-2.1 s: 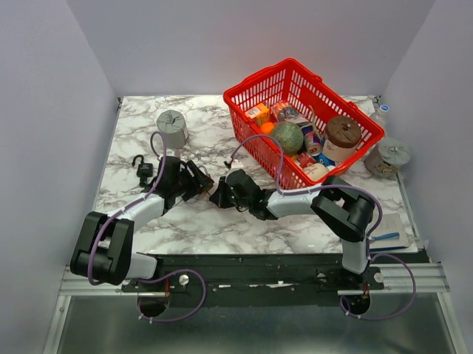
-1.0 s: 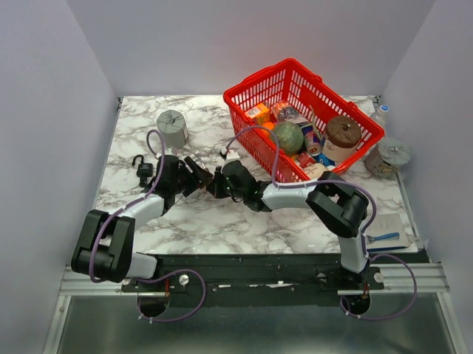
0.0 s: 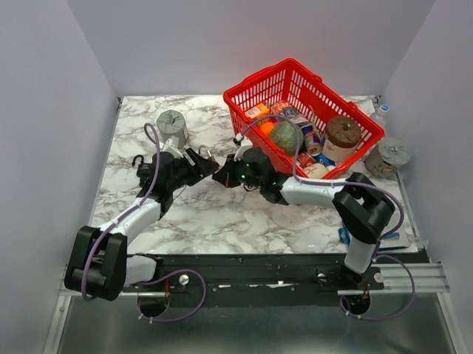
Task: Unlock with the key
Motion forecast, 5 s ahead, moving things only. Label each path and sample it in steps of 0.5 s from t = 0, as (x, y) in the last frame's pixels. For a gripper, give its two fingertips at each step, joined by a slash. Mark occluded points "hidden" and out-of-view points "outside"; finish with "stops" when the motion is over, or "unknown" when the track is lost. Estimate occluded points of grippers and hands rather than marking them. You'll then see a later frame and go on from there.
brass padlock: (209, 158) (216, 151) (221, 154) (230, 170) (239, 190) (246, 203) (245, 205) (245, 206) (245, 206) (244, 205) (243, 203)
small silver key: (214, 174) (220, 170) (222, 169) hidden (235, 211) (238, 223) (238, 224) (237, 225) (237, 224) stops
robot's left gripper: (209, 171)/(219, 165) (216, 163)/(225, 160) (218, 163)/(228, 161) (226, 177)/(235, 177) (243, 204)/(245, 209) (244, 210)/(243, 216) (244, 213)/(243, 218) (244, 212)/(243, 218) (244, 212)/(243, 218) (244, 211)/(243, 217) (241, 206)/(244, 214)
robot's right gripper: (214, 175)/(214, 175) (219, 170)/(219, 170) (220, 172)/(222, 171) (225, 186)/(236, 176) (236, 195)/(240, 170) (247, 214)/(245, 188) (244, 207)/(244, 189) (237, 203)/(240, 188) (237, 194)/(245, 181) (236, 189)/(249, 175) (246, 179)/(263, 169)

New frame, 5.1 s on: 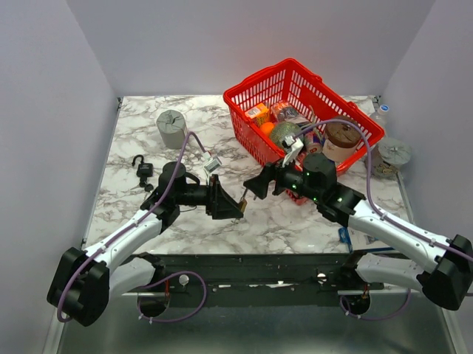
brass padlock: (243, 202) (243, 203) (241, 201) (233, 189) hidden hidden hidden hidden (180, 175) stops
small silver key: (236, 221) (236, 221) (234, 218) (225, 209) hidden hidden hidden hidden (180, 185) stops
robot's left gripper: (241, 206)/(244, 213) (241, 206)/(244, 213) (240, 207)/(244, 214) (219, 193)/(230, 197) (164, 184)/(182, 183) (160, 187)/(178, 187) (171, 188)/(188, 189) (177, 186)/(193, 187) (172, 177)/(188, 177) (172, 175)/(188, 176) (167, 162)/(190, 163)
robot's right gripper: (244, 183)/(261, 173) (235, 186)/(250, 180) (232, 185)/(247, 180) (246, 175)/(264, 168) (262, 174)/(282, 165) (264, 176)/(284, 167) stops

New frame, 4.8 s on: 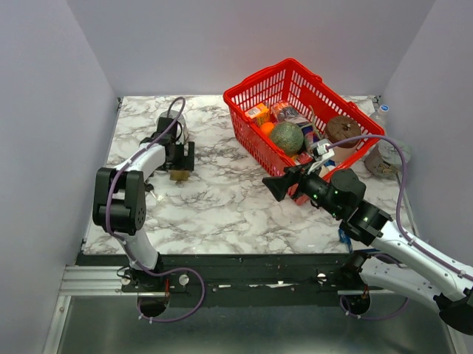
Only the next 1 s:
robot's left gripper: (169, 169)/(191, 170) (162, 144)/(187, 146) (159, 133)/(185, 136)
robot's right gripper: (264, 178)/(284, 168) (267, 173)/(287, 164) (287, 157)/(311, 150)

